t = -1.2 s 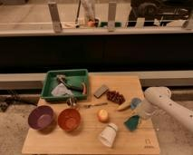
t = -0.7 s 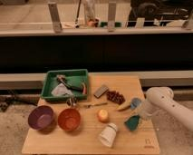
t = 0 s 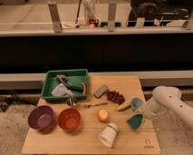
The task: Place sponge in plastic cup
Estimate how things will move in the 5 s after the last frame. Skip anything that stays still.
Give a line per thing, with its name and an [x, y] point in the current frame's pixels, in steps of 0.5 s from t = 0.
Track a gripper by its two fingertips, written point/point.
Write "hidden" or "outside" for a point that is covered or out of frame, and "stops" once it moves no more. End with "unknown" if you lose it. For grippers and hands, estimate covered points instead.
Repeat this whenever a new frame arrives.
blue and green sponge: [135, 122] [136, 119] [136, 117] [136, 114] [137, 112] [137, 109] [138, 107] [138, 104] [138, 102] stops
robot's right gripper: [142, 123]/[136, 114] [150, 123]/[145, 113] [147, 120]/[144, 109] [147, 118]/[144, 106] [142, 108]/[141, 106] [144, 104]/[143, 102] [143, 103]/[142, 102] [142, 102]/[142, 101] [141, 102]/[141, 100] [141, 104]/[139, 97] [144, 104]/[141, 96]

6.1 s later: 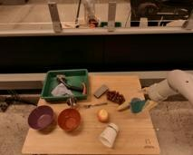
blue and green sponge: [138, 106] [146, 125] stops

